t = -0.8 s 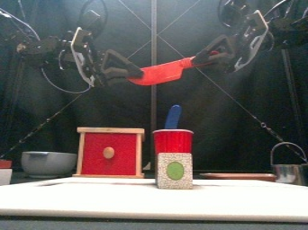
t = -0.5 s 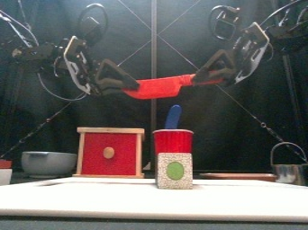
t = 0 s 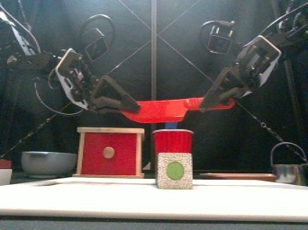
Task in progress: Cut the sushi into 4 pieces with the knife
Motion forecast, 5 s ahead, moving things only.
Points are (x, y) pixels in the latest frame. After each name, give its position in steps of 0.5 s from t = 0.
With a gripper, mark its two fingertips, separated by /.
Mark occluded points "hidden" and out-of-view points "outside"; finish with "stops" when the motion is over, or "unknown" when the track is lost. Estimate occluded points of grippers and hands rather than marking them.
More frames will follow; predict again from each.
red plastic knife: (174, 109) (176, 129) (179, 135) (182, 141) (180, 144) (178, 148) (177, 151) (178, 146) (180, 141) (181, 149) (180, 162)
robot's left gripper: (127, 100)/(126, 98) (124, 115)/(124, 114) (128, 128)/(127, 127) (125, 133)/(124, 131) (122, 143)/(121, 142) (122, 155)/(122, 154) (129, 139)/(129, 138) (124, 107)/(123, 105) (120, 123)/(119, 121) (118, 132)/(117, 130) (116, 161)/(115, 160)
robot's right gripper: (207, 99)/(207, 100) (212, 117)/(211, 118) (215, 131)/(215, 132) (215, 133)/(215, 134) (213, 136)/(212, 137) (215, 155)/(214, 155) (209, 139)/(208, 139) (215, 114)/(214, 115) (216, 126)/(215, 127) (219, 136)/(218, 136) (222, 153)/(221, 153)

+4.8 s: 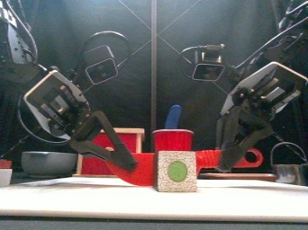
red plastic knife: (180, 165) (179, 157) (177, 150) (176, 139) (177, 132) (182, 133) (187, 133) (182, 139) (183, 148) (187, 160) (191, 169)
toy sushi roll: (176, 171) (176, 171) (176, 171) (176, 171) (176, 171) (177, 172) (178, 172) (177, 172) (179, 172) (183, 172) (186, 173)
robot's left gripper: (116, 149)/(115, 148) (122, 161)/(121, 161) (126, 155)/(126, 154) (123, 120)/(122, 119) (117, 115)/(116, 113) (115, 119)/(113, 118) (115, 131)/(113, 129) (114, 132)/(112, 130) (111, 148)/(109, 146) (111, 165)/(109, 164) (109, 165)/(107, 164)
robot's right gripper: (221, 148)/(220, 149) (217, 154)/(216, 154) (214, 152)/(213, 152) (212, 122)/(211, 123) (220, 114)/(219, 115) (226, 116)/(225, 118) (229, 125)/(228, 127) (223, 125)/(221, 126) (216, 130)/(215, 130) (230, 159)/(228, 160) (237, 158)/(236, 159)

